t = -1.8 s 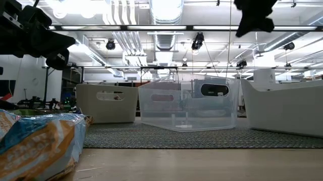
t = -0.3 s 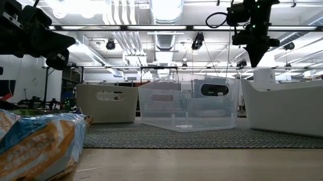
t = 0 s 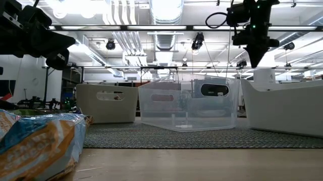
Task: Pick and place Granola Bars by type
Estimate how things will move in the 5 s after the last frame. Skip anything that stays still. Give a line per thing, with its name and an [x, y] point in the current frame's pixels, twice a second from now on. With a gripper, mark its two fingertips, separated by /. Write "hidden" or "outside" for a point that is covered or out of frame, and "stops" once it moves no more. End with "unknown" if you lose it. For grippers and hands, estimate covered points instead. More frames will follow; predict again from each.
robot's right gripper: [253, 68]/[253, 68] [248, 73]/[250, 74] [233, 75]/[236, 75] [230, 75]/[234, 75] [232, 76]/[237, 75] [233, 80]/[238, 79] [235, 90]/[240, 90] [237, 97]/[244, 97] [241, 103]/[249, 103] stops

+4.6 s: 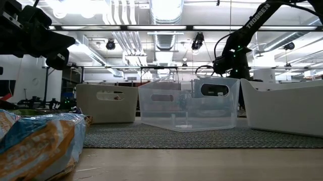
robot's right gripper: [243, 106]/[250, 105] [242, 105]/[250, 105] [240, 102]/[249, 102] [240, 104]/[249, 104] [248, 114]/[257, 113] [251, 116]/[259, 114] [252, 116]/[259, 115] [254, 116]/[258, 115] stops

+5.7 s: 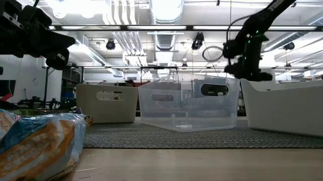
dark-wrapped granola bar: hidden [225, 61] [213, 45] [192, 29] [180, 38] [175, 58] [170, 82] [171, 102] [172, 110] stops
robot's right gripper: [244, 97]/[246, 97] [233, 70]/[234, 71] [219, 48]/[220, 50] [198, 31]/[197, 33] [192, 43]/[190, 44] [189, 63]/[186, 64] [184, 76]/[181, 76] [178, 74]/[176, 74] [176, 73]/[174, 74] [179, 68]/[177, 70] [179, 66]/[174, 72]

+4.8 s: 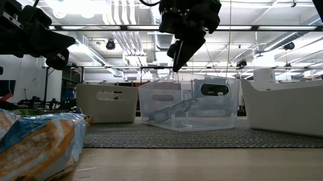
robot's right gripper: [180, 67]/[176, 71] [179, 65]/[173, 72] [180, 58]/[174, 65] [191, 59]/[189, 61] [203, 67]/[202, 68] [207, 74]/[206, 75] [206, 89]/[203, 89] [208, 102]/[206, 101] [209, 110]/[207, 109] [209, 108]/[207, 106] [205, 103]/[207, 102]

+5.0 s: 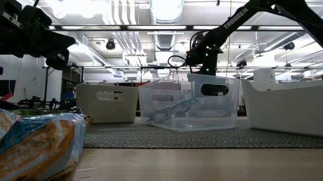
robot's right gripper: [205, 103]/[207, 102] [202, 103]/[203, 101] [202, 105]/[201, 103] [204, 106]/[203, 103] [206, 100]/[205, 98] [193, 102]/[193, 101] [188, 107]/[189, 106] [192, 108]/[192, 108] [195, 110]/[195, 110] [204, 113]/[204, 113] [201, 103]/[201, 103]

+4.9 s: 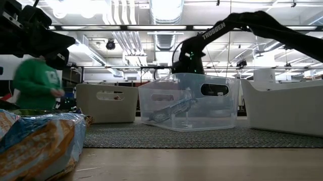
robot's right gripper: [204, 106]/[204, 106] [205, 99]/[205, 99] [208, 96]/[208, 96] [217, 101]/[214, 100] [217, 108]/[212, 105] [220, 115]/[214, 111] [219, 116]/[215, 113] [218, 115]/[216, 114] [218, 114]/[217, 113] [218, 112]/[217, 112] [217, 98]/[217, 98]

